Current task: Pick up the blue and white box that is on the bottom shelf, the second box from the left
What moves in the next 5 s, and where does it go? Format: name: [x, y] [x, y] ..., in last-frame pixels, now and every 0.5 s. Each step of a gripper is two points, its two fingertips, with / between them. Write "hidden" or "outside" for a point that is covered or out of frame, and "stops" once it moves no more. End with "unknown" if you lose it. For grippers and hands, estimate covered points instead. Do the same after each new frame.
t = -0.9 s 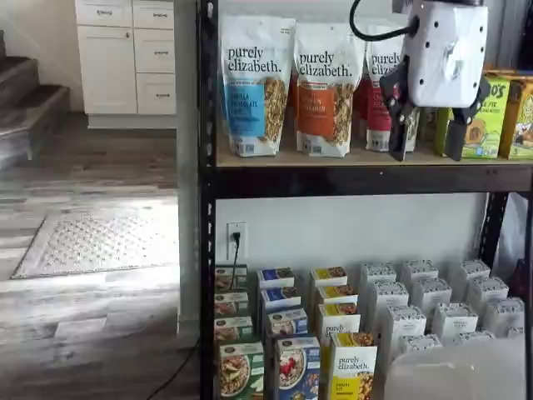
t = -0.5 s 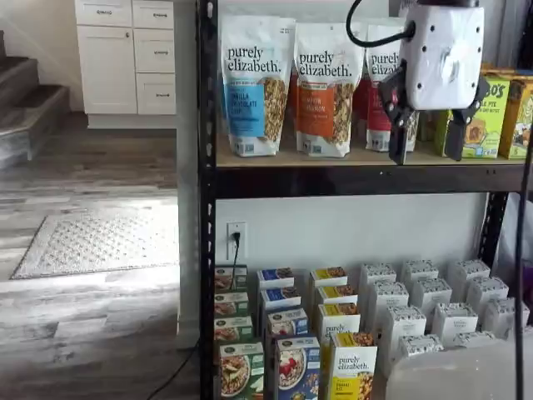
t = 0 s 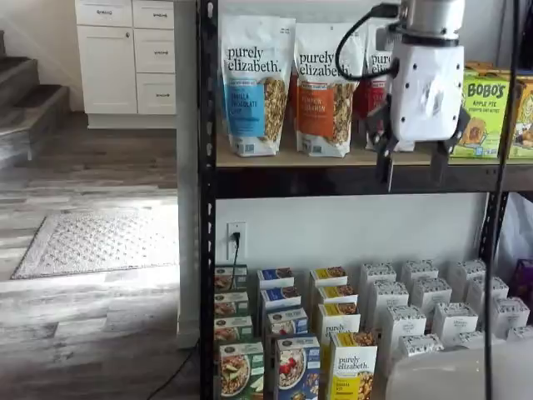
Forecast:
robot gripper: [386, 187]/[438, 182] [371, 228]/[422, 224] [357, 269]/[405, 265] [343, 311]/[389, 307] [331, 327]/[376, 322] [319, 343]/[362, 338] [309, 356]/[350, 351] [303, 364]/[343, 359] [297, 372]/[336, 367] [292, 370]/[331, 366] [290, 366]/[328, 362]

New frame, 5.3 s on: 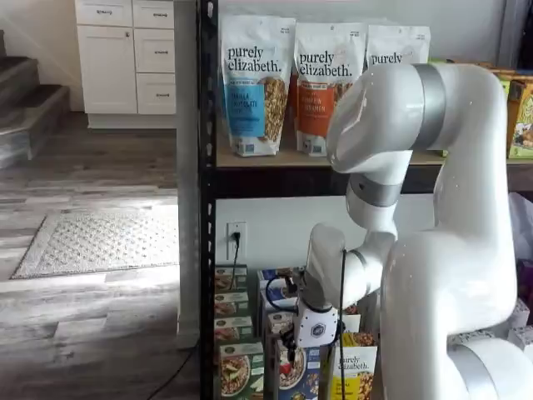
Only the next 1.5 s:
robot gripper: [291, 365]/[328, 360] [290, 361]/[326, 356] [283, 358]/[318, 353] [279, 356]/[314, 352]

